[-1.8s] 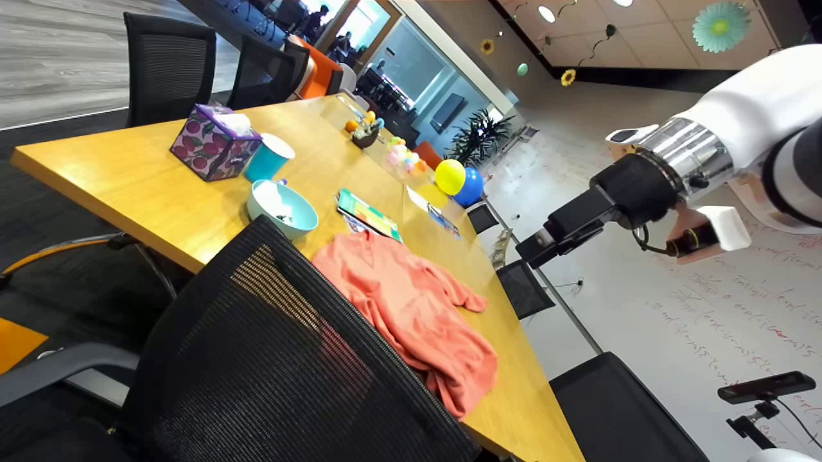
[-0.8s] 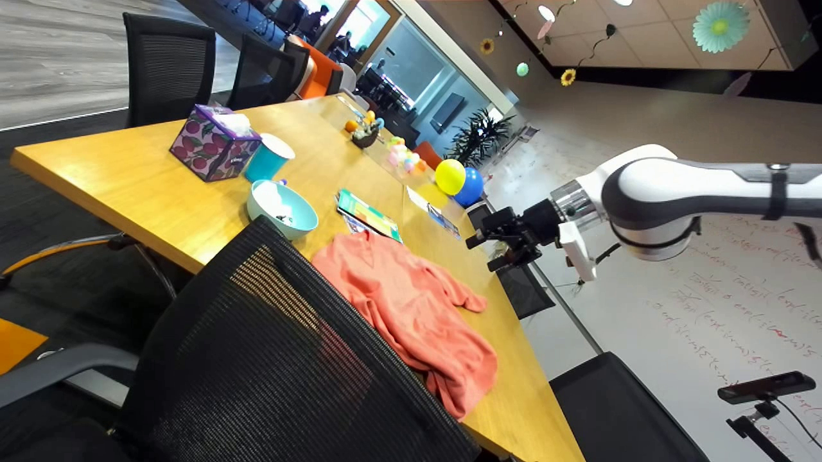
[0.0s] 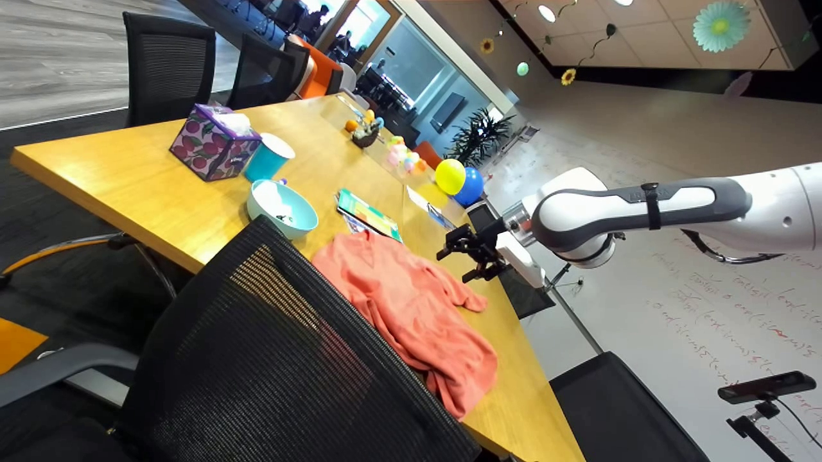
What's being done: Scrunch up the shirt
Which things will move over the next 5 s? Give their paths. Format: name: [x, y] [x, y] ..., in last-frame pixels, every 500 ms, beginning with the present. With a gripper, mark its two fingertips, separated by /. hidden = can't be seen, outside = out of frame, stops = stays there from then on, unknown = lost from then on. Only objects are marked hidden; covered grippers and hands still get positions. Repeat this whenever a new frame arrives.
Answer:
coral shirt: [406, 316] [406, 316] [406, 316] [406, 316] [406, 316] [406, 316] [406, 313] [408, 303] [423, 287] [432, 276] [429, 281]
gripper: [462, 279]/[438, 259] [457, 286]/[435, 264] [441, 299]/[419, 276] [427, 312]/[406, 290] [421, 319]/[403, 300] [413, 313]/[407, 307] [411, 308]/[410, 307] [443, 263]/[442, 262] [487, 222]/[486, 220] [509, 200]/[509, 198] [503, 212]/[503, 211]

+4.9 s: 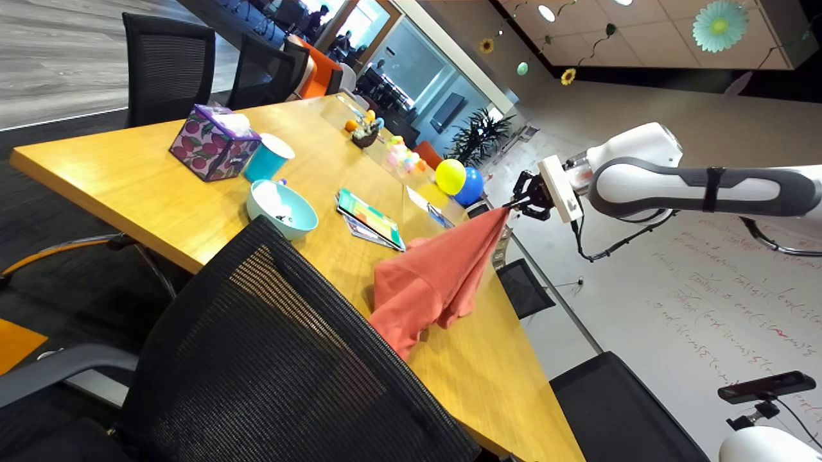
coral shirt: [430, 277] [421, 296] [414, 308] [414, 308] [414, 308] [414, 308] [414, 308] [414, 308] [413, 309] [413, 301] [422, 288]
gripper: [506, 207]/[505, 206] [502, 224]/[498, 217] [498, 239]/[484, 215] [479, 271]/[454, 242] [444, 311]/[416, 285] [408, 336]/[378, 311] [388, 341]/[357, 318] [373, 345]/[354, 332] [372, 335]/[368, 333] [413, 268]/[411, 265] [464, 223]/[463, 220]

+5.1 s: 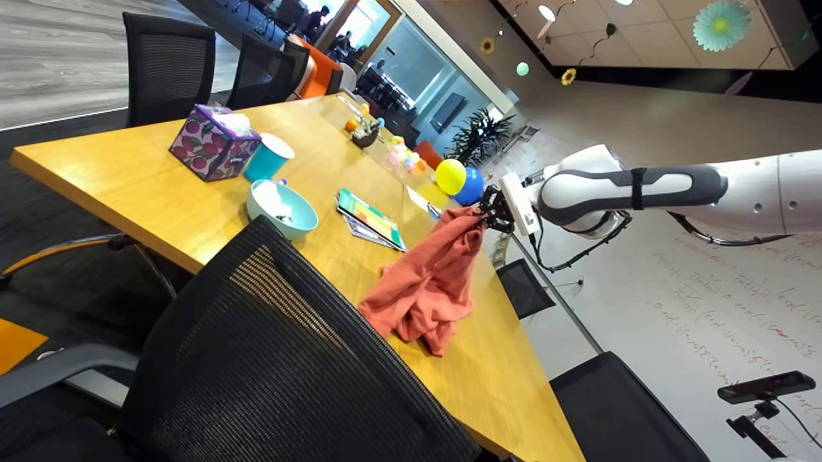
gripper: [474, 222]/[473, 219] [505, 228]/[503, 222] [500, 253]/[487, 232] [511, 275]/[495, 249] [508, 274]/[492, 248] [506, 261]/[496, 236] [494, 269]/[484, 247] [482, 287]/[474, 267] [478, 297]/[470, 277] [472, 306]/[464, 286] [461, 318]/[454, 298]

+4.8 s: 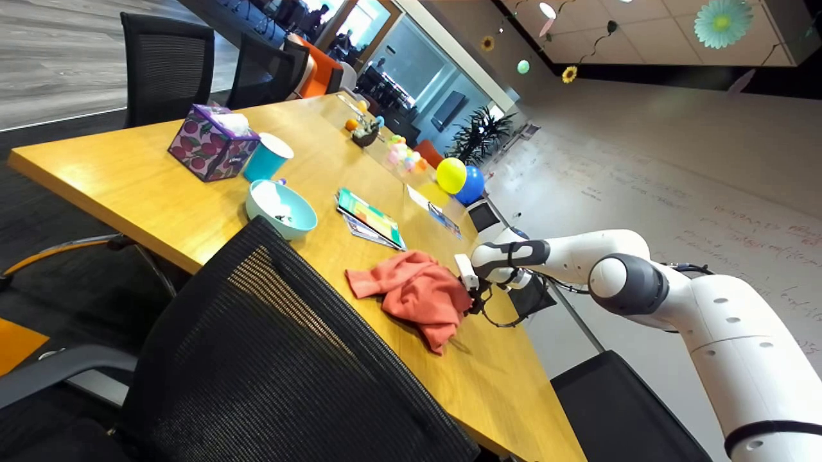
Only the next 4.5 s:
gripper: [464, 315]/[456, 295] [458, 315]/[453, 302] [457, 308]/[456, 307] [461, 284]/[461, 283] [472, 256]/[472, 254] [474, 242]/[474, 241] [468, 248]/[468, 247] [476, 278]/[475, 277] [486, 293]/[474, 279] [496, 288]/[475, 260]

